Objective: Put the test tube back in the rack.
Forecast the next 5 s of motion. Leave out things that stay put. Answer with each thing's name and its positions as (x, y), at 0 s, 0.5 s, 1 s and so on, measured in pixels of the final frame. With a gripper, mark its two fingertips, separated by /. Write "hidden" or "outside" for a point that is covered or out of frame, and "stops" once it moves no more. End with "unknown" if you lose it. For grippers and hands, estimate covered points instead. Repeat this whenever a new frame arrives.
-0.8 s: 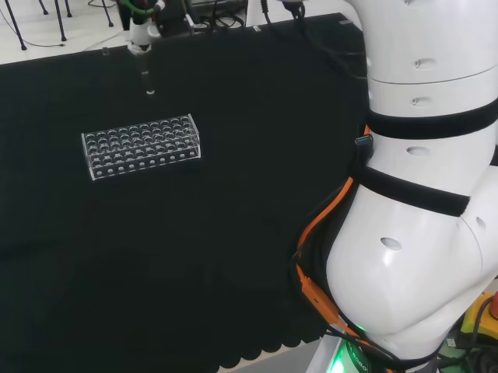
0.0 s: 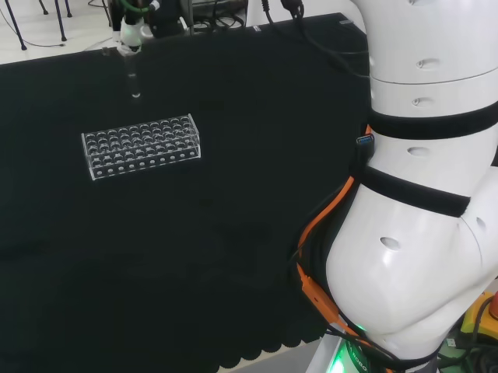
clear test tube: (132, 72) (131, 89) (128, 104) (123, 109) (122, 114) (122, 117) (124, 117) (125, 116) (122, 112) (121, 112) (121, 117)
robot gripper: (129, 53)/(131, 45) (127, 70)/(129, 62) (125, 85)/(127, 77) (120, 90)/(122, 83) (119, 95)/(121, 87) (119, 98)/(121, 91) (121, 99)/(122, 92) (122, 99)/(123, 92) (119, 95)/(121, 87) (117, 95)/(119, 87) (117, 100)/(119, 92)

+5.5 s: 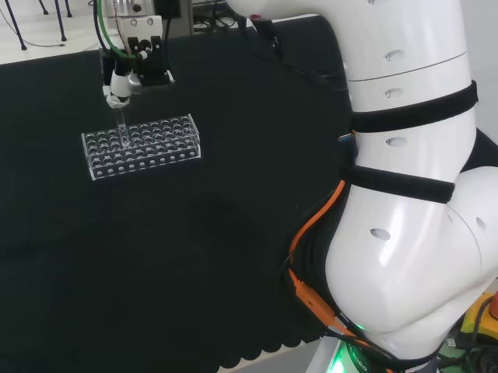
clear test tube: (121, 123) (122, 122) (123, 121) (122, 124) (123, 129) (124, 133) (125, 136) (125, 139) (123, 142) (123, 147) (121, 151)
robot gripper: (117, 105)/(119, 97) (119, 104)/(120, 96) (120, 103)/(122, 96) (118, 106)/(120, 99) (118, 112)/(120, 104) (119, 116)/(121, 108) (120, 119)/(122, 111) (119, 122)/(121, 114) (118, 126)/(120, 119) (117, 131)/(119, 124) (115, 135)/(117, 127)

